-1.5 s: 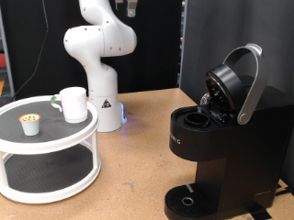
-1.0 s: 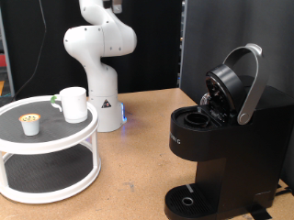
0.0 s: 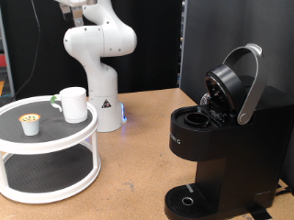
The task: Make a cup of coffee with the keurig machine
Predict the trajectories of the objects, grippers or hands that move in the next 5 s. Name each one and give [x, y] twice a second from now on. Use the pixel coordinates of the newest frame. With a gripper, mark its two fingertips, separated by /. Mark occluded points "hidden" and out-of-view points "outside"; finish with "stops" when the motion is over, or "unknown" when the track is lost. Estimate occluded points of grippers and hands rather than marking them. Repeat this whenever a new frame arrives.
gripper: [99, 16]/[91, 13] [78, 26]/[70, 21] [56, 32]/[50, 27] [41, 35]/[35, 27] [33, 49]/[29, 40] [34, 54]/[29, 45] [32, 81]/[27, 69] [30, 99]/[27, 87] [32, 107]/[28, 93] [32, 115]/[28, 102] [31, 122]/[27, 110]

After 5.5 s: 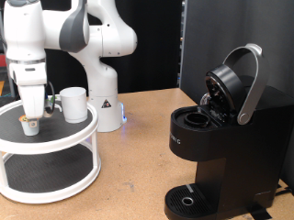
white coffee pod with orange rim: [30, 124] [29, 124] [27, 102] [25, 87] [49, 80] [80, 75] [108, 72] [126, 72] [143, 74] [153, 77] [172, 79]
gripper: [32, 126]/[28, 113] [33, 124]/[30, 116] [32, 121]/[30, 114] [27, 95]/[26, 91] [27, 80]/[27, 79] [68, 76]/[68, 75] [86, 73]/[86, 72] [108, 69]/[108, 68] [130, 66]/[129, 65] [142, 70]/[141, 69] [163, 76]/[162, 74]

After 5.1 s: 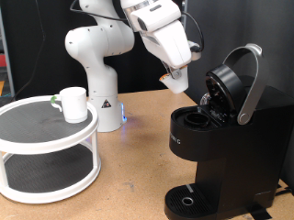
white coffee pod with orange rim: [175, 80] [183, 90] [190, 101] [195, 110] [195, 111] [195, 113] [197, 114] [200, 115] stops
gripper: [168, 76]/[167, 75] [177, 76]/[175, 75] [183, 90]/[182, 89] [194, 99]/[192, 98] [199, 108]/[197, 107] [198, 110]/[197, 109] [199, 117]/[192, 110] [208, 117]/[194, 104] [210, 103]/[194, 89] [204, 98]/[186, 85] [197, 100]/[182, 86]

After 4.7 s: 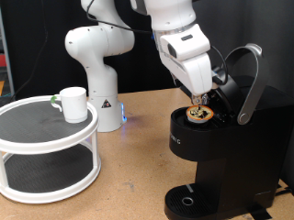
gripper: [202, 99]/[185, 85] [194, 102]/[179, 87] [194, 101]/[178, 87] [195, 96]/[177, 82] [201, 99]/[187, 86] [193, 93]/[183, 81] [189, 104]/[182, 92] [195, 110]/[187, 98] [198, 111]/[189, 99] [200, 110]/[191, 99] [201, 107]/[193, 95]

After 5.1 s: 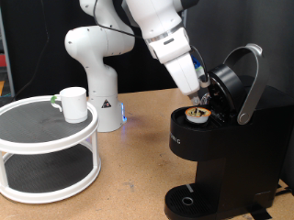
black Keurig lid with silver handle: [235, 86] [235, 86] [235, 86] [235, 86] [235, 86] [235, 86] [235, 86] [235, 86] [235, 86] [233, 86] [226, 86]
gripper: [201, 106]/[193, 95] [193, 100]/[186, 88] [181, 96]/[174, 84] [179, 75]/[170, 65] [180, 64]/[169, 54] [216, 54]/[201, 46] [237, 50]/[219, 43] [255, 40]/[235, 35] [264, 36]/[251, 33] [265, 46]/[264, 45] [256, 46]/[256, 46]

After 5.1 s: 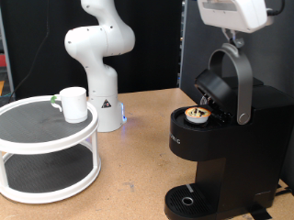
black Keurig lid with silver handle: [225, 86] [215, 94] [209, 104] [209, 110] stops
gripper: [253, 46]/[253, 46] [229, 48]/[229, 48] [203, 61]/[202, 61] [184, 85]/[183, 85] [175, 104]/[174, 104] [175, 103]/[175, 103] [171, 102]/[171, 102] [178, 90]/[178, 90] [182, 72]/[182, 72] [183, 59]/[183, 58] [180, 48]/[180, 48]

